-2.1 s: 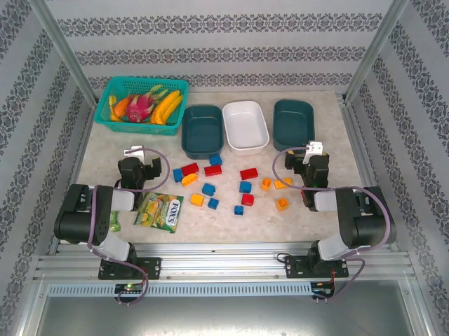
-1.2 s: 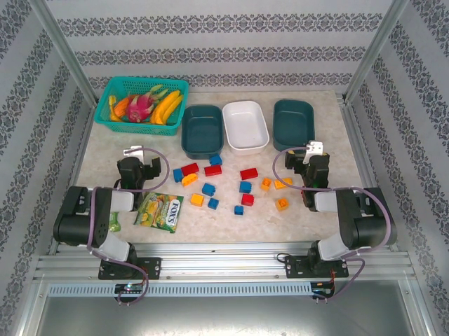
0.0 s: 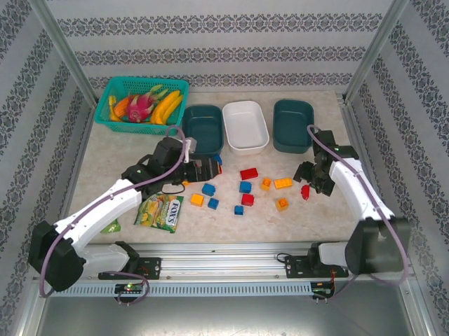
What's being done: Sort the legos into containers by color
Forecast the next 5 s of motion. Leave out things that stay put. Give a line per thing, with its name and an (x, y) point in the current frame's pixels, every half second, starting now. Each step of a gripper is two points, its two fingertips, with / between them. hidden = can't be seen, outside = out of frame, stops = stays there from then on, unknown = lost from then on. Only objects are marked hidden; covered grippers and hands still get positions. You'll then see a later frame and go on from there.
small red lego brick: (305, 192) (305, 192) (305, 192) (305, 156) (289, 138) (284, 134) stops
robot's left gripper: (196, 171)/(217, 169) (216, 176)/(236, 177) (219, 176)/(239, 177) (228, 153)/(248, 152) (225, 131)/(245, 126) (222, 135)/(243, 129) (199, 143)/(220, 136) (164, 177)/(182, 169) (171, 176)/(184, 172) stops
robot's right gripper: (300, 181)/(319, 190) (299, 191)/(312, 196) (301, 190)/(309, 193) (303, 158)/(309, 159) (288, 134)/(292, 135) (282, 131)/(287, 133) (284, 119)/(294, 124) (239, 166)/(255, 167) (231, 177)/(245, 178) (224, 170)/(238, 172) (224, 170)/(238, 172)

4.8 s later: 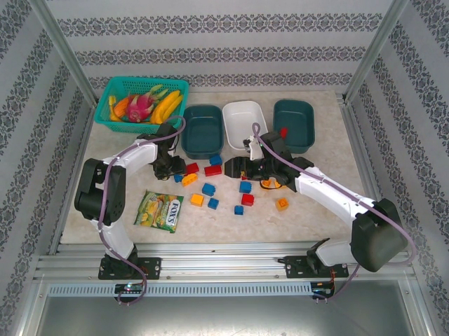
blue lego brick: (178, 175) (178, 175) (176, 175) (174, 176) (174, 176) (170, 174) hidden hidden (203, 139) stops
robot's left gripper: (169, 177)/(182, 174) (171, 176)/(183, 174) (170, 176)/(180, 174) (164, 173)/(179, 171) (168, 179)/(180, 177) (167, 176)/(173, 175) (190, 130)/(197, 129) (201, 140)/(207, 140) (198, 138)/(211, 135) (192, 129)/(210, 124) (200, 172)/(217, 170)
robot's right gripper: (224, 170)/(238, 172) (224, 170)/(238, 173) (224, 171)/(238, 173) (224, 171)/(238, 173) (224, 171)/(238, 173) (221, 167)/(239, 170) (233, 137)/(250, 143) (238, 125)/(255, 133) (246, 132)/(266, 139) (277, 163)/(297, 173) (283, 176)/(296, 191)

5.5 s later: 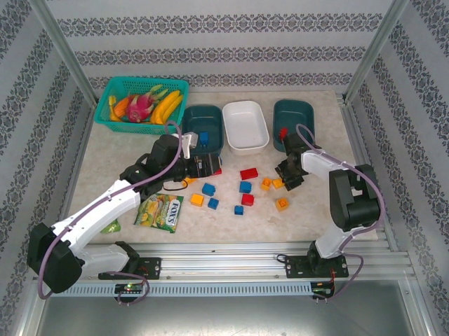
long orange lego brick: (282, 183) (267, 154) (253, 138) (244, 134) stops
blue square lego brick: (208, 189) (208, 189) (208, 189) (208, 189) (208, 189) (208, 189) (208, 189) hidden hidden (199, 146) (200, 147)
robot's left gripper: (203, 165)/(220, 163) (205, 157)/(223, 154) (197, 124)/(214, 115) (195, 129)/(212, 121) (183, 151)/(200, 145) (196, 185)/(214, 186) (201, 184)/(218, 188) (204, 189)/(213, 191) (199, 138)/(209, 139) (194, 147)/(204, 148) (192, 148)/(206, 149)
robot's right gripper: (281, 176)/(286, 186) (280, 170)/(284, 176) (245, 123)/(251, 126) (240, 128)/(251, 132) (240, 102)/(256, 107) (245, 186)/(261, 186) (246, 191)/(263, 192) (248, 191)/(265, 192) (242, 168)/(261, 169) (235, 146)/(254, 148) (240, 144)/(259, 148)

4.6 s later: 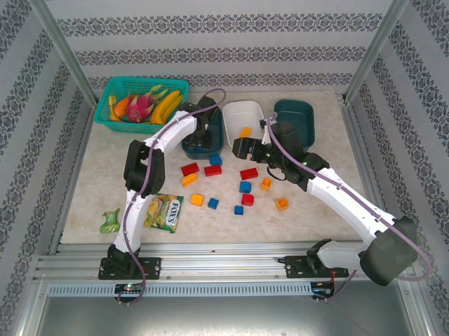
long red lego brick: (249, 174) (249, 174) (249, 174) (249, 174) (249, 174) (258, 166) (290, 138) (290, 140) stops
robot's left gripper: (194, 147)/(204, 148) (192, 145)/(206, 147) (186, 127)/(206, 124) (180, 175)/(200, 170) (178, 168)/(197, 163) (181, 166)/(200, 161) (216, 144)/(235, 141) (226, 137)/(244, 134) (220, 140)/(239, 137) (192, 146)/(211, 141) (177, 177)/(195, 174)
robot's right gripper: (235, 145)/(255, 148) (241, 145)/(261, 149) (250, 153)/(271, 157) (237, 170)/(259, 167) (241, 177)/(259, 173) (243, 173)/(258, 170) (287, 133)/(302, 136) (285, 139)/(299, 142) (280, 139)/(298, 143) (274, 108)/(294, 111) (242, 185)/(260, 182)

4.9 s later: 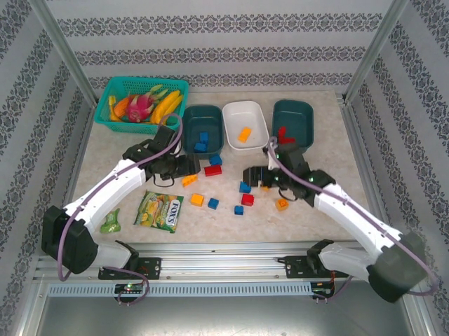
rounded orange lego brick: (189, 179) hidden (189, 179) (189, 180) (189, 181) (202, 159) (214, 136) hidden hidden (246, 143) (246, 143)
robot's left gripper: (178, 172)/(196, 168) (178, 184)/(197, 181) (184, 177)/(199, 179) (181, 180)/(194, 184) (185, 181)/(192, 183) (189, 181)/(194, 181) (229, 135)/(233, 135) (241, 144)/(245, 144) (239, 143)/(250, 145) (219, 124)/(237, 123) (175, 187)/(198, 184)
robot's right gripper: (245, 175)/(263, 174) (239, 184)/(257, 181) (239, 182)/(256, 179) (238, 182)/(256, 180) (238, 183)/(255, 181) (240, 174)/(258, 173) (268, 132)/(289, 138) (269, 139)/(289, 146) (269, 144)/(289, 151) (257, 162)/(278, 163) (240, 193)/(262, 197)

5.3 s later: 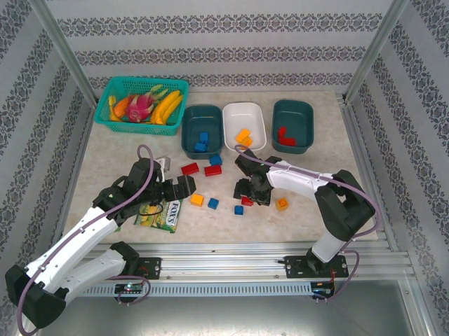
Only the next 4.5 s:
red square lego brick: (248, 200) (249, 200) hidden (292, 126) (290, 130) stops
robot's left gripper: (172, 189)/(194, 185) (173, 190)/(194, 185) (201, 165)/(221, 160) (216, 150)/(236, 146) (219, 148)/(238, 144) (211, 149)/(231, 146) (204, 188)/(222, 189) (208, 198)/(222, 203) (208, 200)/(220, 205) (212, 199)/(219, 203)
robot's right gripper: (240, 198)/(259, 202) (243, 198)/(252, 200) (280, 138)/(290, 142) (290, 123)/(298, 127) (286, 126)/(298, 132) (284, 111)/(301, 119) (252, 181)/(270, 182) (255, 190)/(272, 191) stops

